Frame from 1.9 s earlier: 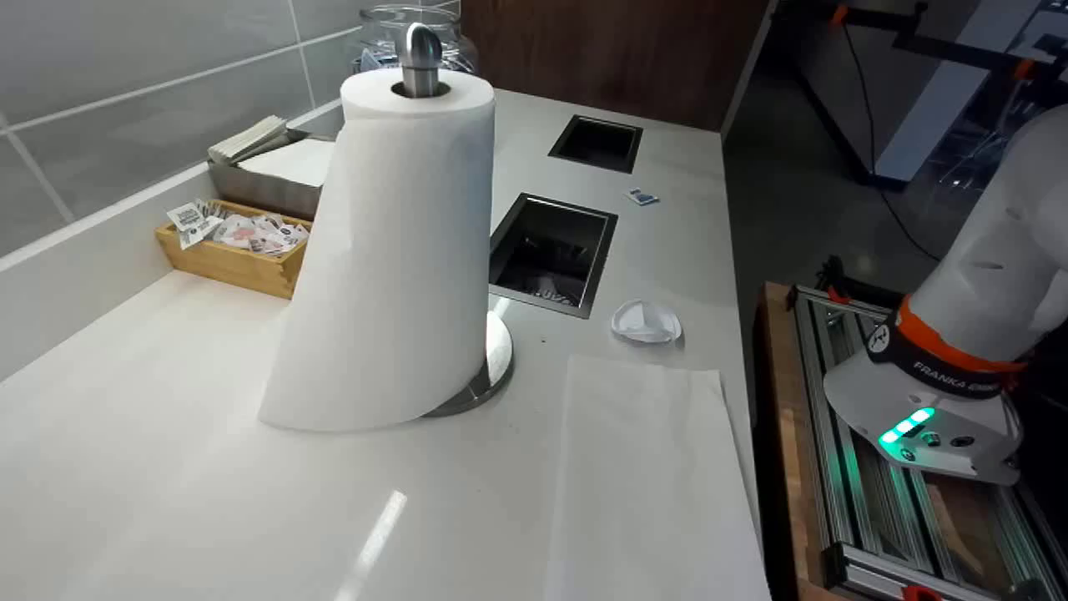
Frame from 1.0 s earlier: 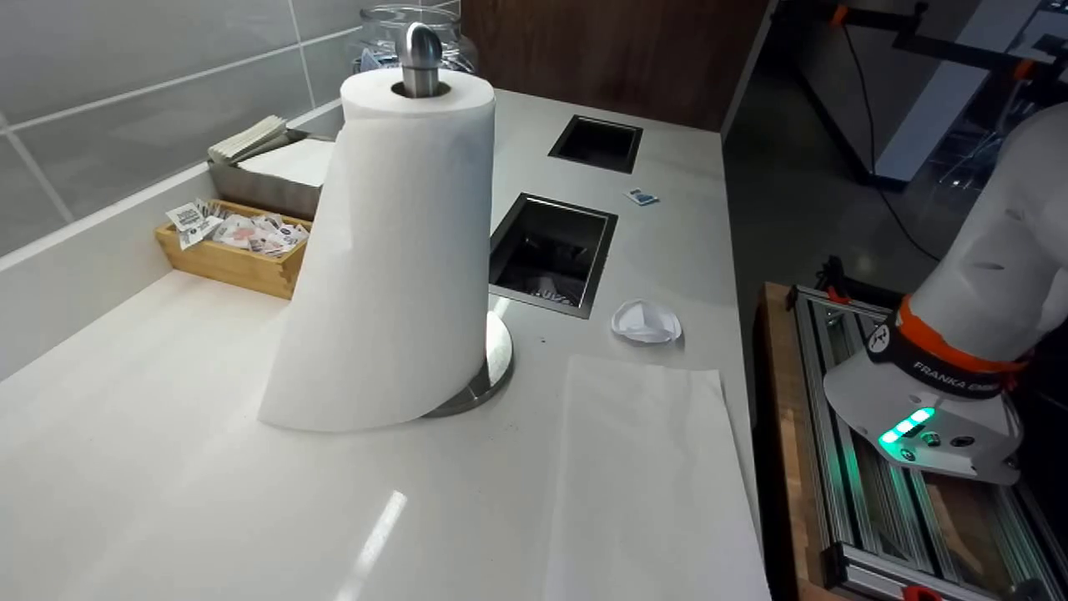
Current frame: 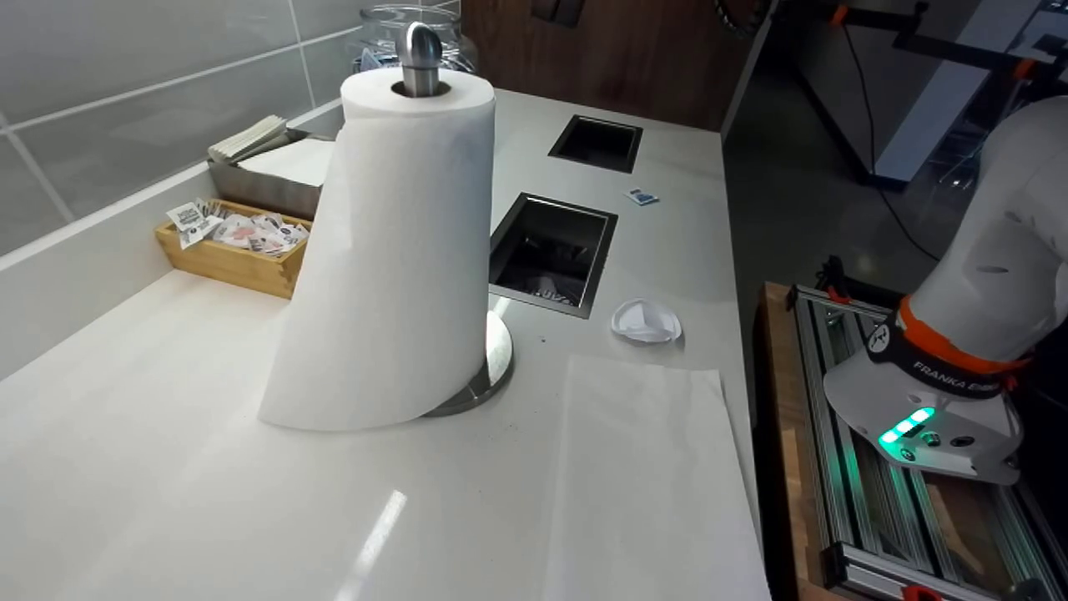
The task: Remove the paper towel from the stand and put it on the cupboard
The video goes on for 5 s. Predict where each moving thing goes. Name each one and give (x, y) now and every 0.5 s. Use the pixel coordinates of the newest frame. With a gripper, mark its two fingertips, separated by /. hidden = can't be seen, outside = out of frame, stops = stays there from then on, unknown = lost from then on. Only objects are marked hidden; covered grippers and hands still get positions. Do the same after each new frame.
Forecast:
white paper towel roll: (406, 247) (406, 247) (406, 247) (406, 247) (406, 247) (407, 245) (399, 245) (394, 231) (414, 212) (434, 182) (454, 155)
black robot gripper: (566, 25)/(541, 18) (525, 38)/(499, 16) (487, 71)/(457, 47) (473, 76)/(440, 61) (441, 88)/(474, 87) (436, 88)/(465, 85) (427, 87)/(451, 83) (416, 66)/(440, 63) (417, 32)/(437, 28) outside outside

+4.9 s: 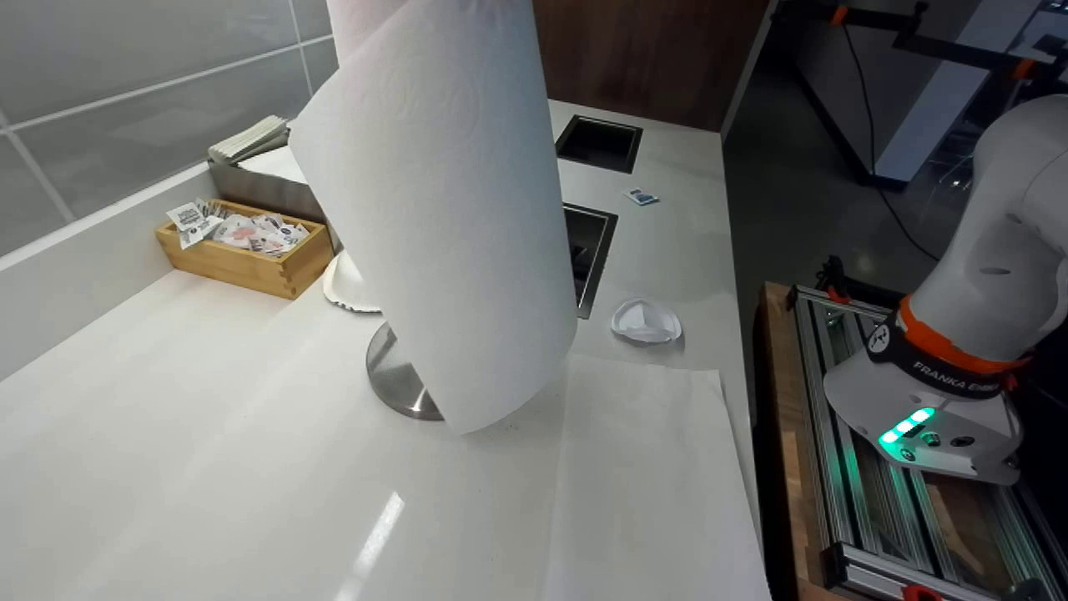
white paper towel roll: (451, 160) (474, 123) (489, 94) (498, 75) (507, 58) (516, 45) (525, 33) (533, 25) (540, 19) (549, 15) (576, 43)

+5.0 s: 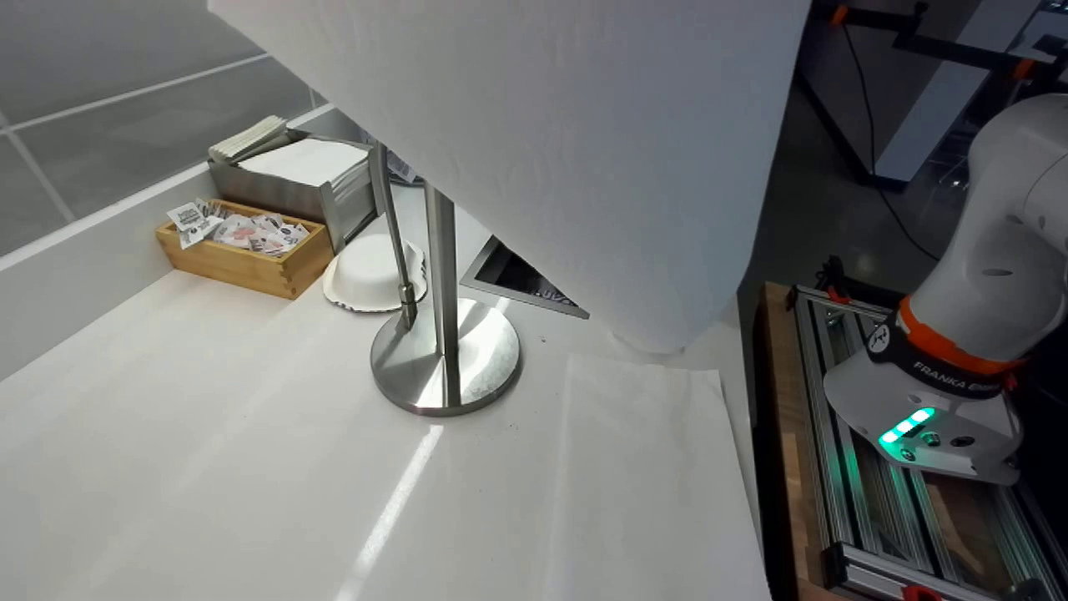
white paper towel roll: (576, 43) (600, 97) (620, 145) (620, 176) (581, 214) (547, 261) (547, 299) (547, 336) (544, 356) (547, 358) (560, 356)
black robot gripper: outside outside outside outside outside (526, 76)/(523, 48) (521, 139)/(516, 103) (515, 201)/(510, 158) (508, 235)/(503, 187) (507, 233)/(498, 182) (513, 218)/(496, 163)

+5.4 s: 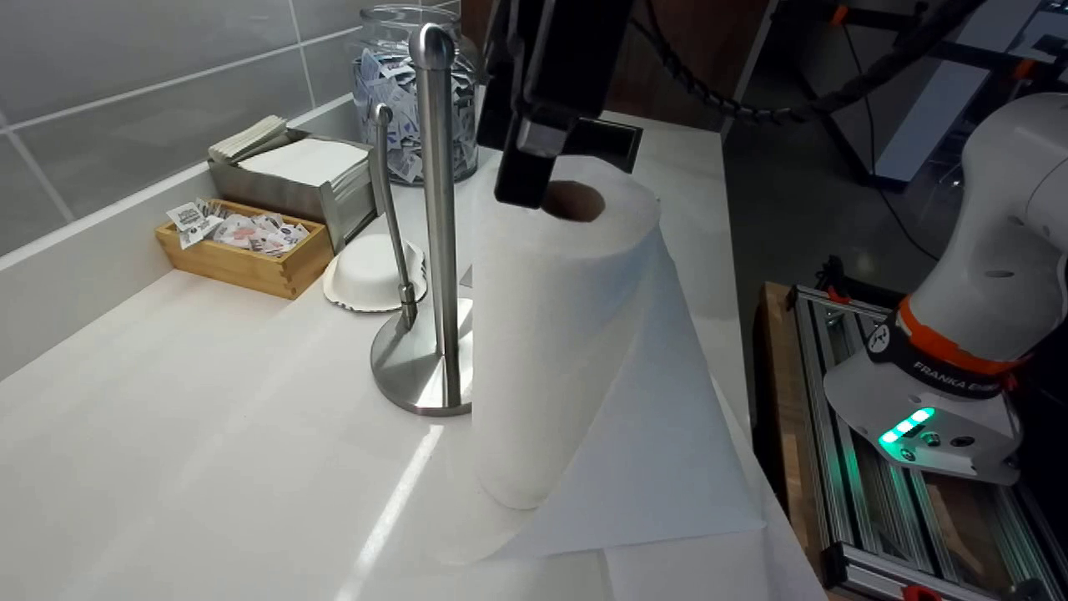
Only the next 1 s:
black robot gripper: (517, 205)/(494, 149) (571, 112)/(539, 78) outside

